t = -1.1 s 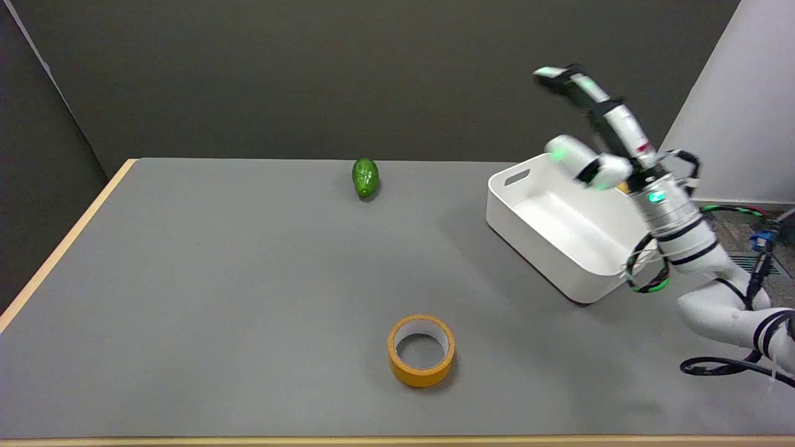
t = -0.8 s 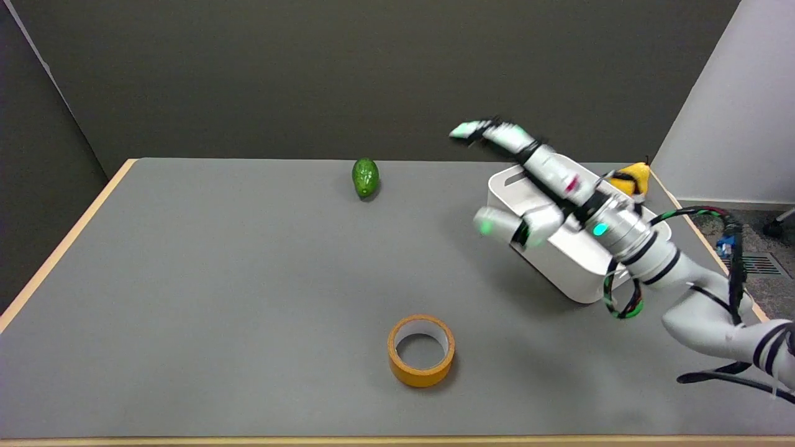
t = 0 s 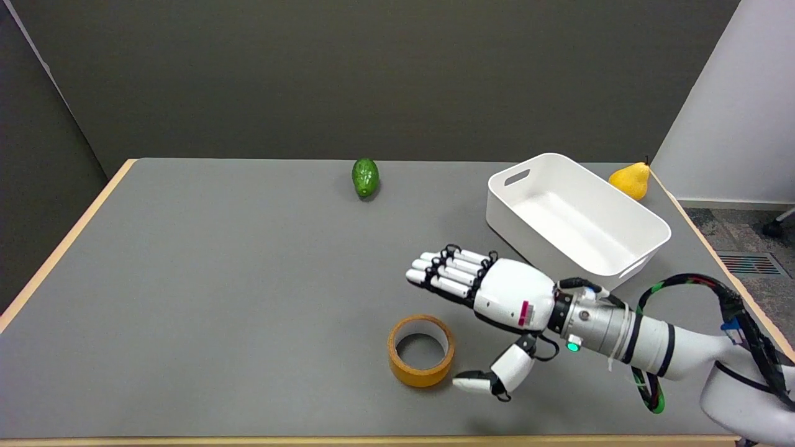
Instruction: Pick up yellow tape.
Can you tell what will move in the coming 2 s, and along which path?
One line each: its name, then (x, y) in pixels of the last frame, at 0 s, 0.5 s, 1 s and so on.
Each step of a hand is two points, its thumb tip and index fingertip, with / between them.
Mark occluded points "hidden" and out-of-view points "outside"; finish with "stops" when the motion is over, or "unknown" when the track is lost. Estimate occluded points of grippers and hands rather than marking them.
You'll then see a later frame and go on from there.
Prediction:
white robot hand: (455, 381)/(407, 276) (446, 404)/(394, 303) (430, 396)/(379, 300) (424, 391)/(376, 302) (422, 389)/(391, 313)

